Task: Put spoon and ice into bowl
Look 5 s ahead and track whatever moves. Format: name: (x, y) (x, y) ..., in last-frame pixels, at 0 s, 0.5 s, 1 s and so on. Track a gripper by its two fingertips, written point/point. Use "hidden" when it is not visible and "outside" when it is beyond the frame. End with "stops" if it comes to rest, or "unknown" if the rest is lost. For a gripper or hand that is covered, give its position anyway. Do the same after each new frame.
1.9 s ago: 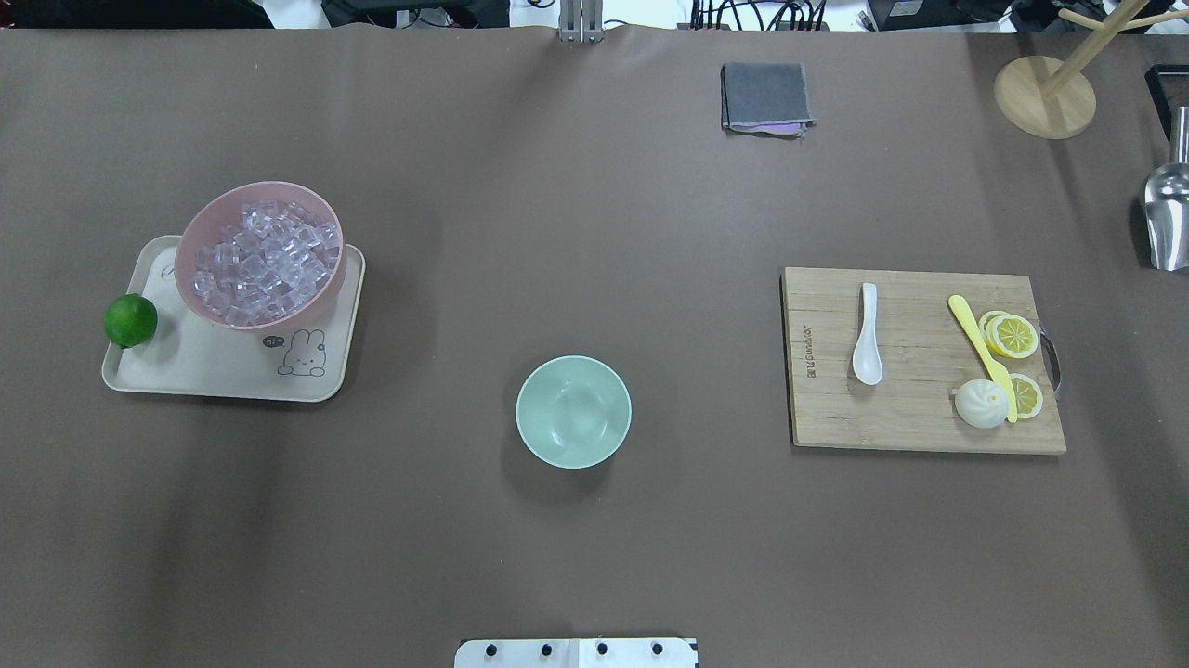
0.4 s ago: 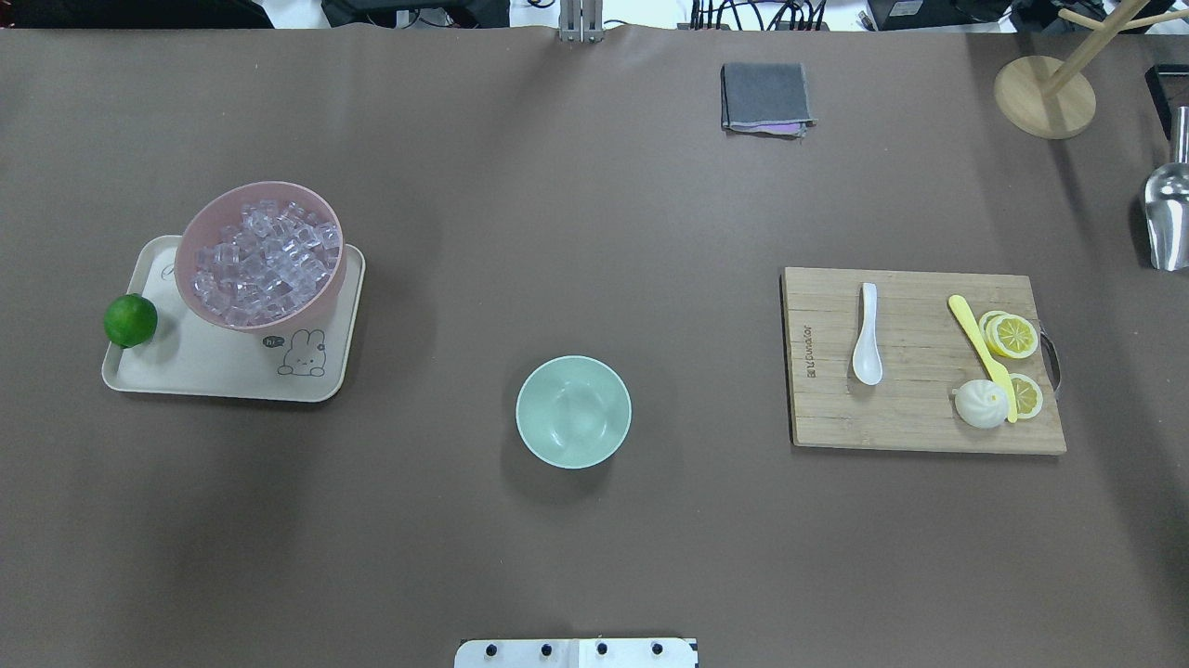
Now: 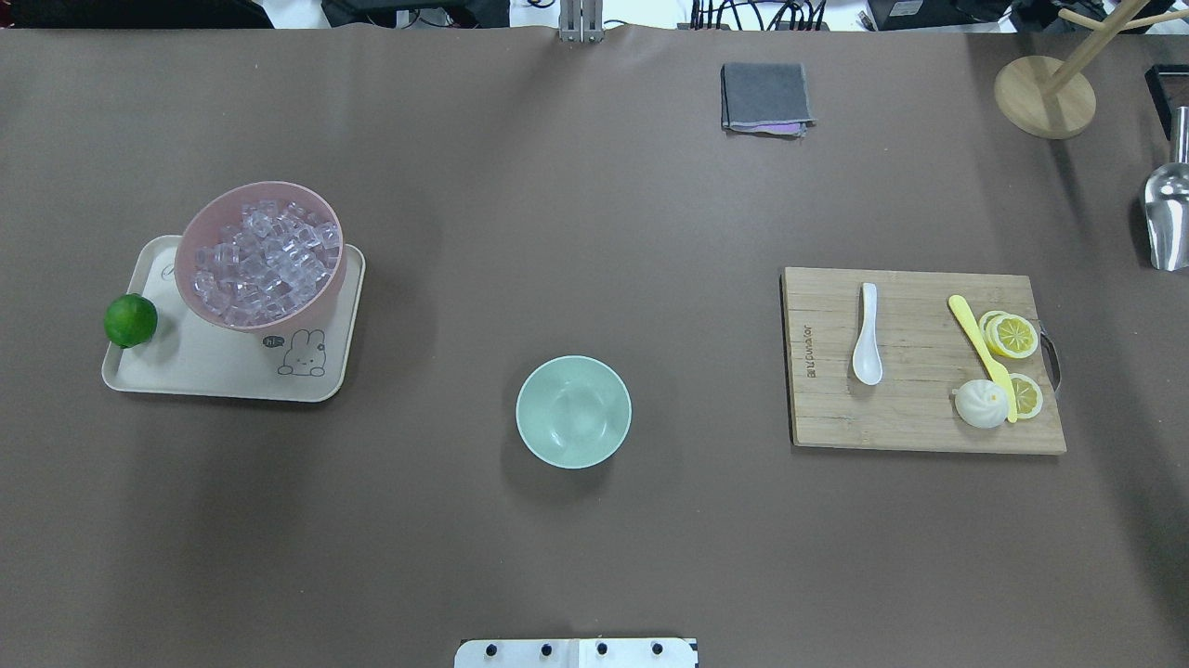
robot's left gripper: outside outside outside/(7, 174) (126, 164)/(173, 218) (187, 205)/(216, 266) (201, 231)/(226, 290) (197, 241)/(222, 296) (204, 252)/(227, 308) (201, 260)/(224, 313) (202, 264)/(222, 312) (210, 273)/(223, 304)
robot's right gripper: outside outside (1035, 219)/(1104, 193) (933, 250)/(1004, 223) (924, 257)/(994, 230) stops

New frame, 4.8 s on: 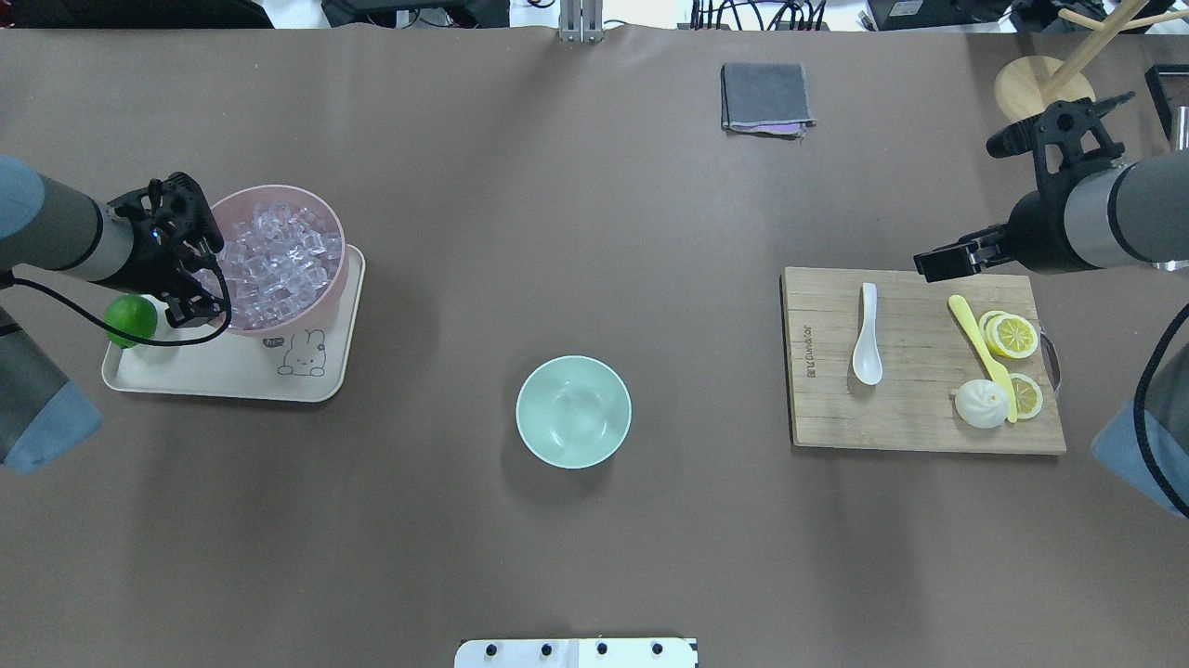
small clump of clear ice cubes: (219, 302) (218, 299) (226, 291) (259, 269) (358, 288) (485, 346) (561, 404) (572, 419) stops
robot's left gripper: (207, 270)/(223, 308) (211, 274)/(224, 305) (201, 261)/(214, 291) (214, 231)/(235, 256) (332, 277)/(359, 287) (490, 342)/(520, 346) (542, 398)/(573, 401) (549, 409)/(581, 413) (549, 408)/(588, 414) (540, 369)/(601, 377) (392, 258)/(453, 258)
robot's right gripper: (921, 265)/(990, 237) (920, 264)/(990, 237) (920, 264)/(989, 236) (920, 264)/(989, 236) (921, 264)/(992, 243) (920, 264)/(993, 249) (920, 264)/(992, 248) (918, 262)/(990, 247) (915, 262)/(987, 246) (913, 261)/(986, 251) (893, 271)/(966, 269)

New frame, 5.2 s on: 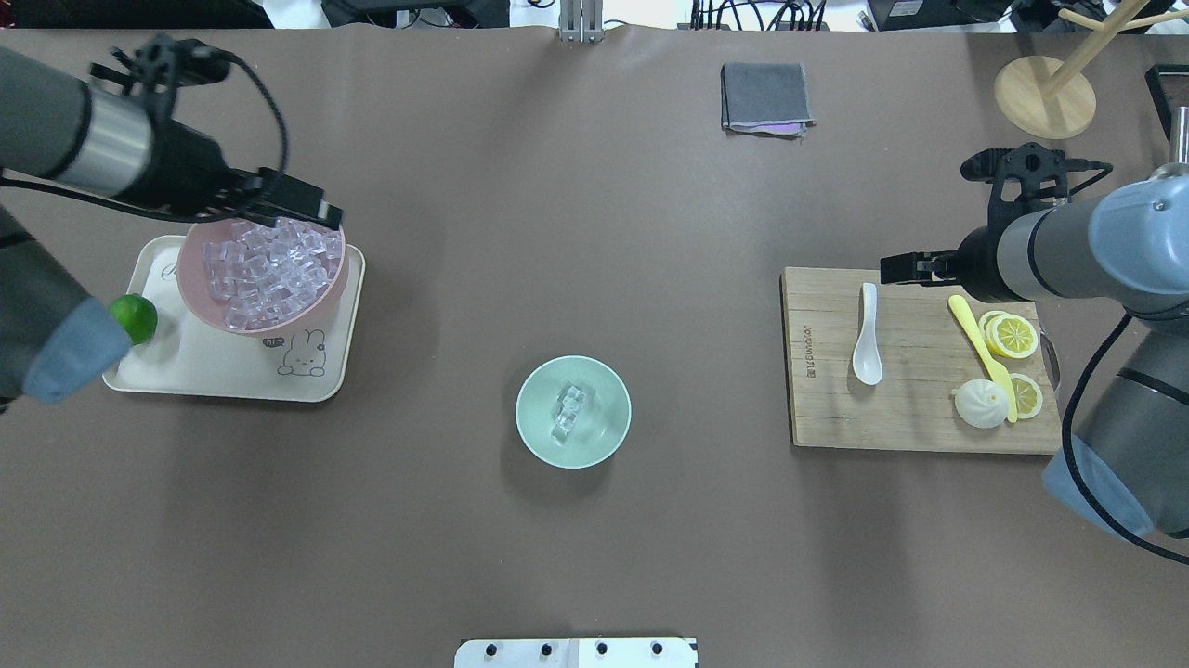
white ceramic spoon: (868, 340) (868, 340) (868, 340) (867, 340) (866, 340) (840, 328) (785, 321) (706, 353) hidden hidden hidden
robot's left gripper: (272, 218)/(331, 222) outside outside outside outside outside outside outside outside stops
robot's right gripper: (888, 277)/(961, 277) (869, 290)/(939, 292) (853, 305)/(919, 310) (851, 312)/(903, 319) (865, 316)/(878, 318) (836, 304)/(848, 306) (791, 293)/(803, 297) (689, 341)/(701, 348) (610, 371)/(621, 379) (601, 375)/(613, 383) (581, 344)/(640, 380)

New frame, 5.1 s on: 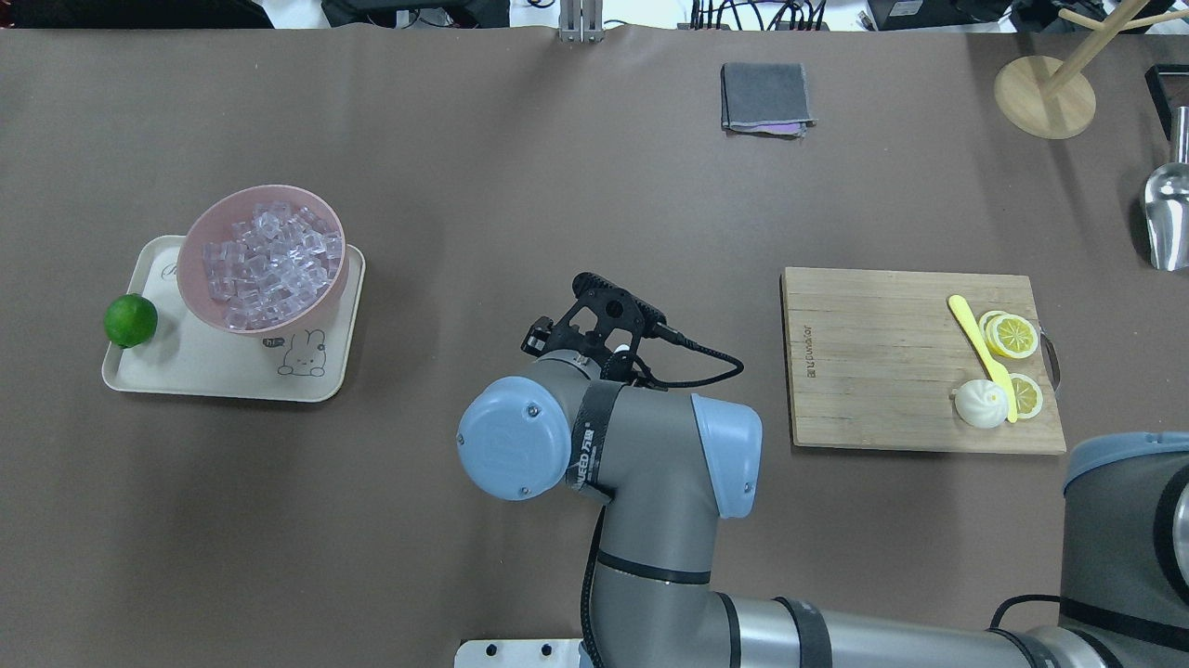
robot's right gripper: (582, 336)/(644, 372) (639, 267)/(712, 292) (778, 216)/(860, 215) (1018, 196)/(1099, 172) outside outside outside stops

